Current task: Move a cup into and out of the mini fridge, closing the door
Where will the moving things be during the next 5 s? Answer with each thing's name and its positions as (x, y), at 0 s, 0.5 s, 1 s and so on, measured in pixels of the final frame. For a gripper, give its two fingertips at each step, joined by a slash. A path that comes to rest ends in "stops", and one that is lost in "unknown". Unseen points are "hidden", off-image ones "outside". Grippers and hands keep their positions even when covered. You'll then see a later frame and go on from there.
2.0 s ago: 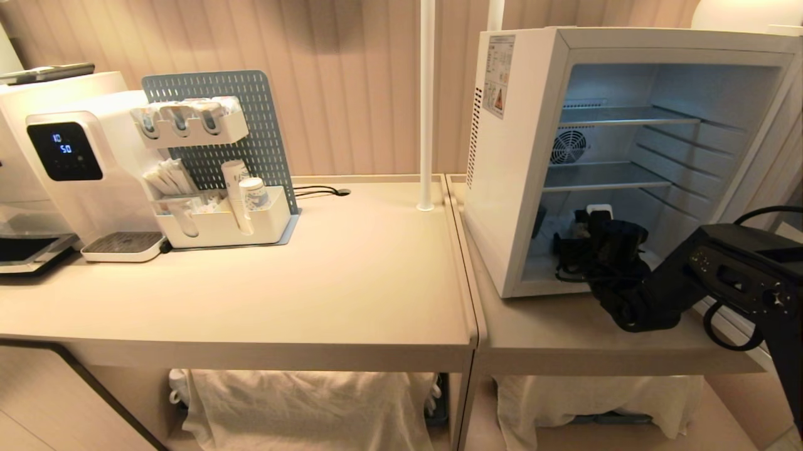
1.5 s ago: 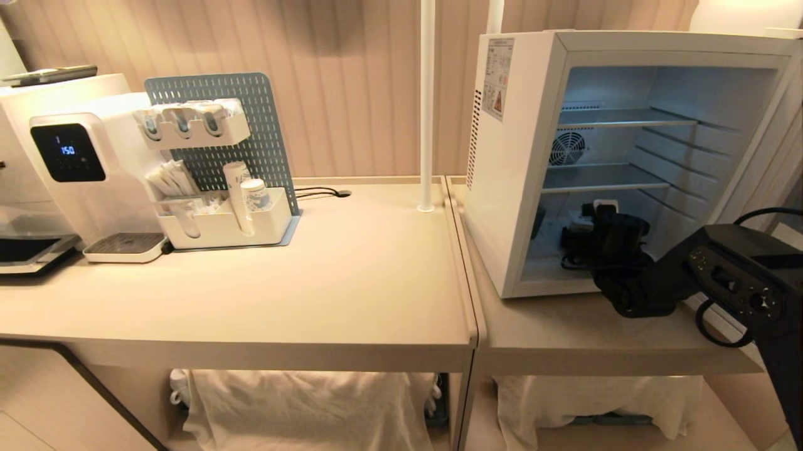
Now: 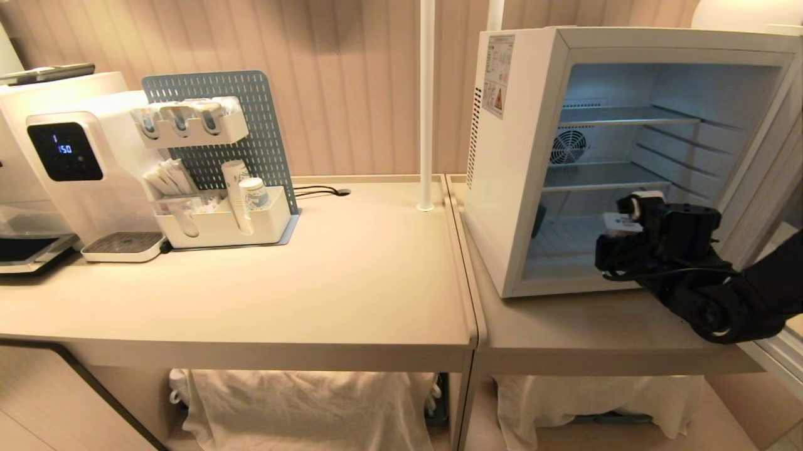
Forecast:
small white yogurt cup: (621, 234) (705, 224) (795, 215) hidden hidden hidden hidden hidden hidden hidden hidden
white-framed glass mini fridge door: (780, 238) (780, 238) (780, 238) (780, 238) (780, 238) (780, 238) (786, 246) (793, 262) (796, 275) (798, 281) (800, 286)
robot's right gripper: (604, 247)/(625, 246) (653, 231)/(680, 231) outside outside outside outside stops

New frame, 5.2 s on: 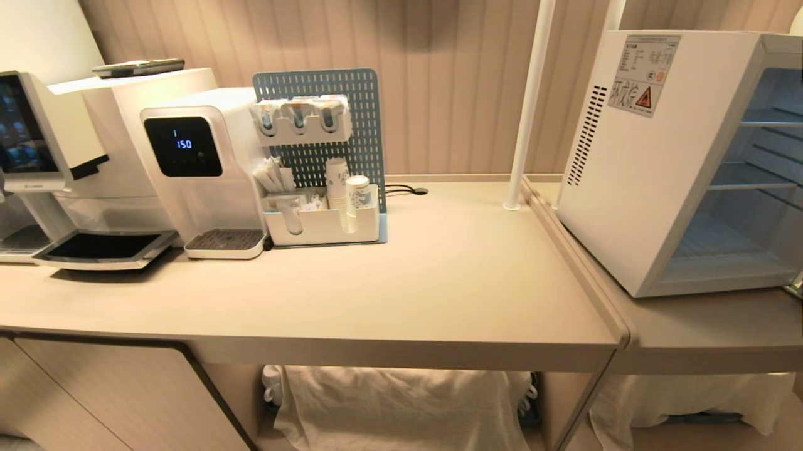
small white yogurt cup: hidden hidden hidden (792, 231) (691, 261) (538, 288) (513, 283) stops
robot's right gripper: outside outside outside outside (618, 302)/(630, 289) (517, 296)/(530, 285) (500, 297)/(513, 288) (508, 303)/(521, 295) (511, 314)/(526, 309) (510, 325)/(525, 318) (507, 327)/(522, 323)

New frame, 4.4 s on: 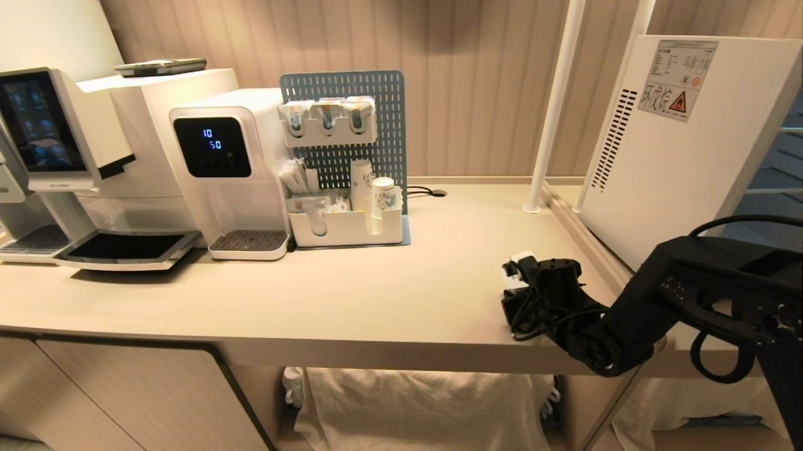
small white yogurt cup: (518, 288) (517, 287) (511, 284) (502, 279) stops
robot's right gripper: (511, 323)/(526, 317) (509, 327)/(524, 322) (503, 328)/(518, 323) (498, 312)/(513, 309) (490, 306)/(505, 303) (489, 307)/(507, 305) (488, 310)/(515, 307) (514, 317)/(544, 313) (640, 305)/(641, 305) outside outside

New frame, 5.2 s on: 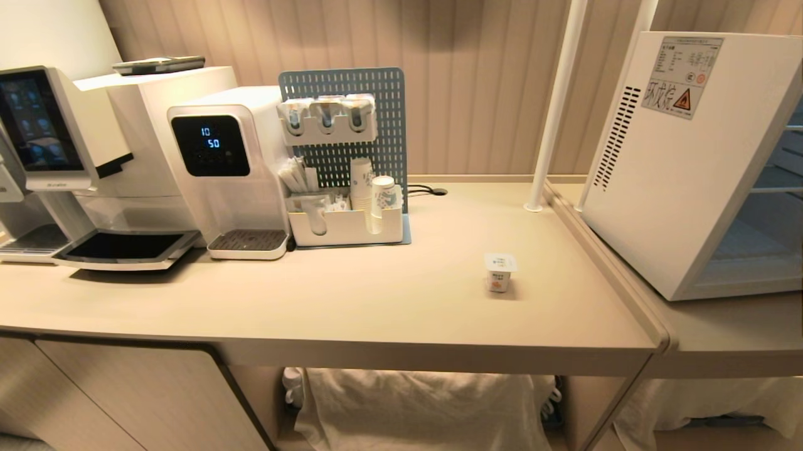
small white yogurt cup: (501, 273) (500, 273) (496, 267) (496, 267) (495, 267) (489, 268) (483, 268) (435, 270) (387, 271) (339, 272) (291, 274)
white-framed glass mini fridge door: hidden hidden hidden hidden hidden hidden (801, 283) (795, 272) (788, 259) (776, 244) (754, 241)

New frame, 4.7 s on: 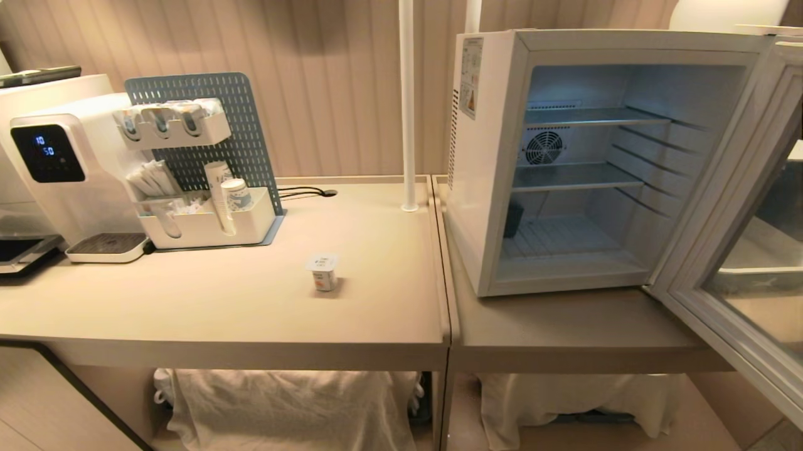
small white yogurt cup: (324, 273) (276, 275) (230, 277) (225, 270) (220, 263) (214, 257) (203, 257) (193, 258) stops
white-framed glass mini fridge door: (770, 241) (746, 241) (711, 241) (693, 234) (675, 227) (657, 222) (642, 221) (627, 221) (625, 220) (601, 222) (566, 225)
robot's right gripper: outside outside outside outside outside outside outside outside outside (788, 206)/(787, 206) outside

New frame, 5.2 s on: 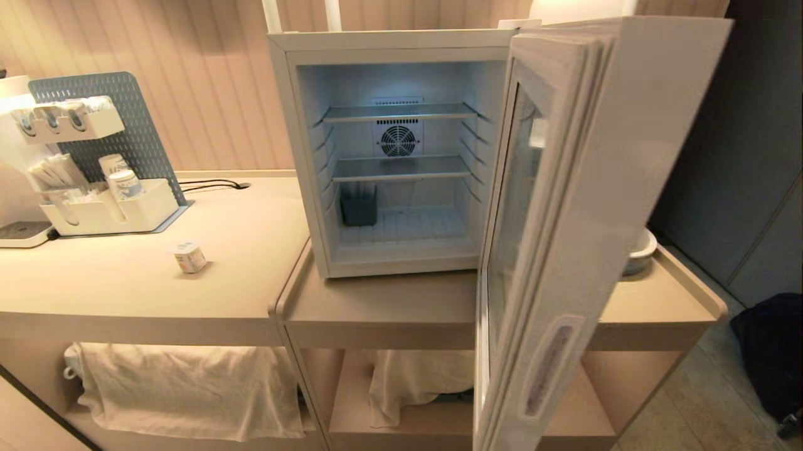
white-framed glass mini fridge door: (552, 225) (458, 221) (410, 198) (399, 178) (403, 169) stops
robot's right gripper: outside (502, 204)/(503, 204) (463, 166)/(465, 166) (444, 152)/(445, 152) (492, 136)/(494, 136) (761, 51)/(764, 51) outside outside outside stops

